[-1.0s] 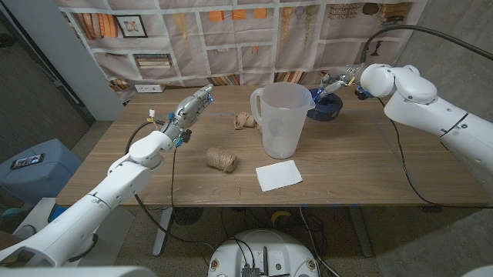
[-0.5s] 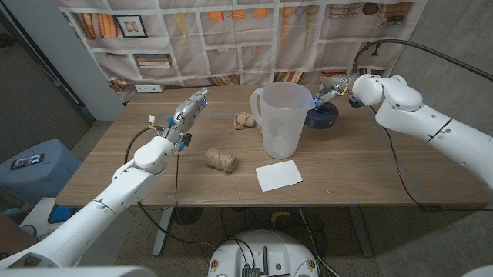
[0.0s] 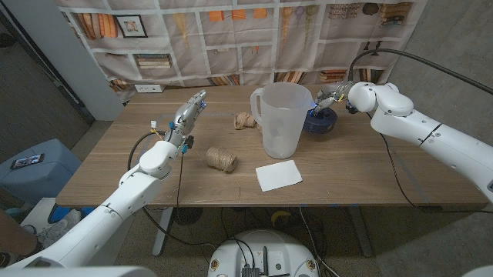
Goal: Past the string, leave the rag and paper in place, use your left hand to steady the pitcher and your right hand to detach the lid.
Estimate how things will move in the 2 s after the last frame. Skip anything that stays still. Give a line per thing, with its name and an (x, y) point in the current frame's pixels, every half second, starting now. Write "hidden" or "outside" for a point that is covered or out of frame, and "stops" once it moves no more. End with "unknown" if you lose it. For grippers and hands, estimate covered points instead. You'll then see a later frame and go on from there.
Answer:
dark blue pitcher lid: (319, 120) (316, 122) (313, 124) stops

